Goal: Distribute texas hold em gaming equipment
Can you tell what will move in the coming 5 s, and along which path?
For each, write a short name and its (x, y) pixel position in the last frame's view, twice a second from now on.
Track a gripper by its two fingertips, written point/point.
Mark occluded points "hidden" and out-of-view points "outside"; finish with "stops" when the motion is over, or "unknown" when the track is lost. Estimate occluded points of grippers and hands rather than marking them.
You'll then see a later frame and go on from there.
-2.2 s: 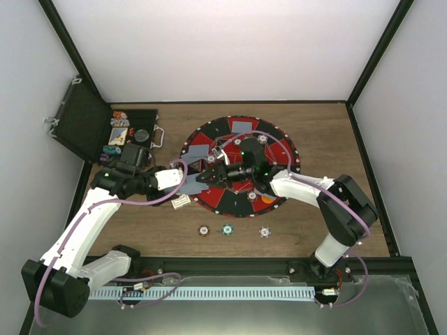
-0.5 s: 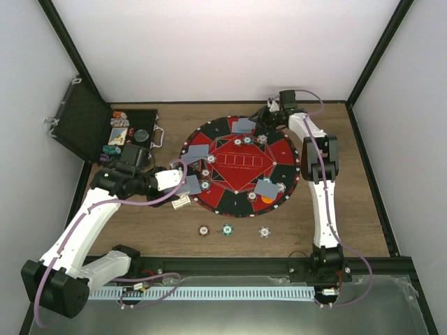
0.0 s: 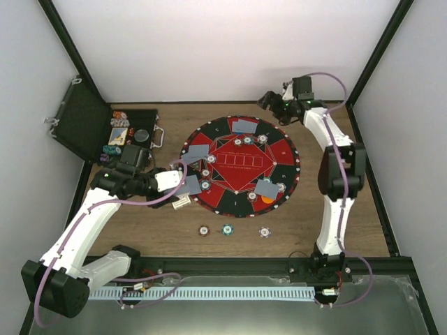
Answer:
blue-backed playing card: (187, 186) (187, 186) (187, 186) (186, 187) (188, 187) (191, 187) (206, 184) (236, 184) (267, 189) stops
robot's right gripper: (256, 103)/(272, 115) (206, 172)/(221, 177) (185, 190)/(196, 195) (174, 192)/(183, 197) (177, 190)/(185, 194) (188, 188)/(192, 190) (197, 185)/(198, 185) (243, 176)/(243, 176) (267, 190)/(268, 191) (273, 180)/(287, 188) (220, 174)/(235, 180)

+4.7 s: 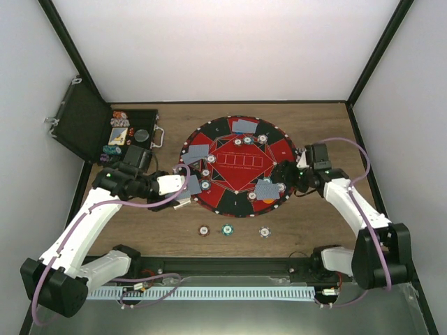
blue-backed playing card with black pips: (187, 186) (187, 186) (187, 186) (187, 186) (188, 187) (191, 187) (198, 181) (206, 171) (215, 160) (223, 161) (229, 162)
robot's right gripper: (271, 171)/(287, 180) (197, 184)/(211, 189) (176, 189)/(188, 194) (174, 189)/(184, 195) (187, 190)/(194, 194) (189, 187)/(191, 188) (192, 186)/(192, 186) (212, 170)/(212, 170) (232, 142)/(232, 142) (230, 144)/(230, 144) (224, 170)/(226, 167)

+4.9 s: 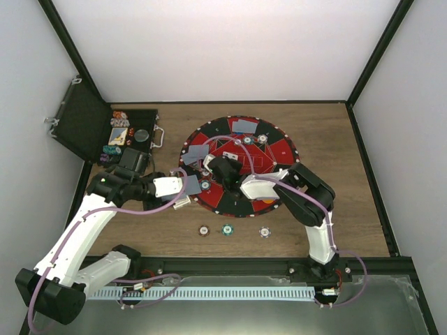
blue-backed playing card with red pips: (187, 186) (187, 186) (187, 186) (187, 186) (187, 186) (187, 186) (187, 186) (190, 186) (195, 184) (201, 183) (229, 153)
robot's right gripper: (227, 163)/(227, 162) (219, 176)/(229, 162) (214, 147)/(239, 139) (194, 181)/(208, 183) (183, 192)/(192, 196) (174, 189)/(181, 194) (175, 189)/(181, 194) (187, 187)/(191, 190) (191, 186)/(193, 187) (204, 179)/(204, 179) (229, 149)/(229, 149)

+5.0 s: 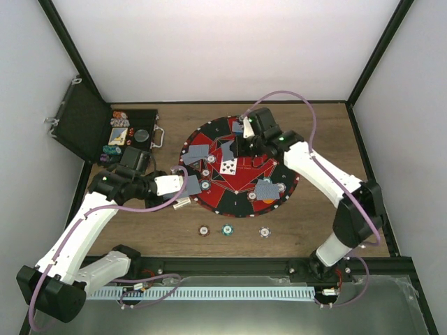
blue-backed playing card with red pips: (231, 150) hidden hidden hidden (237, 171) (237, 171) hidden hidden hidden hidden hidden
blue-backed playing card with red pips: (187, 186) (187, 186) (187, 186) (187, 186) (187, 186) (187, 186) (187, 186) (187, 186) (187, 186) (189, 185) (197, 180)
robot's right gripper: (232, 148)/(232, 148) (236, 141)/(236, 141) (233, 168)/(233, 166) (231, 176)/(246, 156) (234, 143)/(260, 138) (199, 168)/(212, 170) (184, 179)/(196, 183) (175, 187)/(186, 193) (172, 190)/(180, 195) (182, 185)/(187, 189) (193, 180)/(194, 181)

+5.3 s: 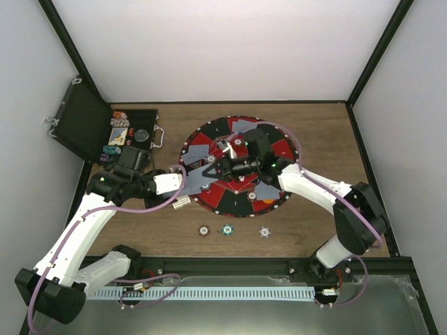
blue-backed playing card with red pips: (202, 177) hidden hidden hidden (249, 166) (249, 166) (249, 166) hidden hidden (249, 166) (249, 166)
robot's right gripper: (203, 174)/(203, 174) (235, 145)/(236, 145) (248, 147)/(248, 147) (248, 162)/(249, 160) (240, 176)/(254, 162) (217, 142)/(242, 135) (196, 172)/(213, 174) (184, 181)/(196, 187) (173, 189)/(184, 196) (180, 185)/(189, 191) (190, 184)/(193, 186)

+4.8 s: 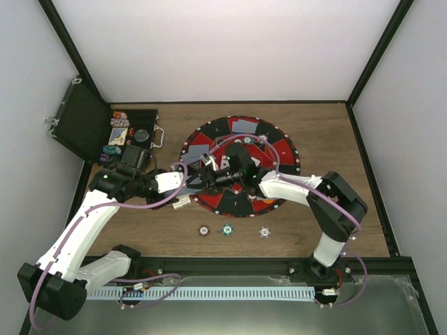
blue-backed playing card: (189, 184) (198, 181) (243, 159) (258, 157) (264, 157) stops
blue-backed playing card: hidden (187, 186) (187, 186) (187, 186) (187, 186) (187, 186) (187, 186) (187, 186) (187, 186) (189, 183) (196, 178)
robot's right gripper: (185, 185)/(191, 189) (196, 180)/(197, 181) (241, 159)/(241, 159) (260, 157)/(260, 157) (261, 154)/(270, 159) (264, 141)/(282, 149) (200, 166)/(215, 172) (179, 185)/(191, 190) (172, 190)/(181, 196) (186, 183)/(193, 187) (197, 176)/(198, 177)

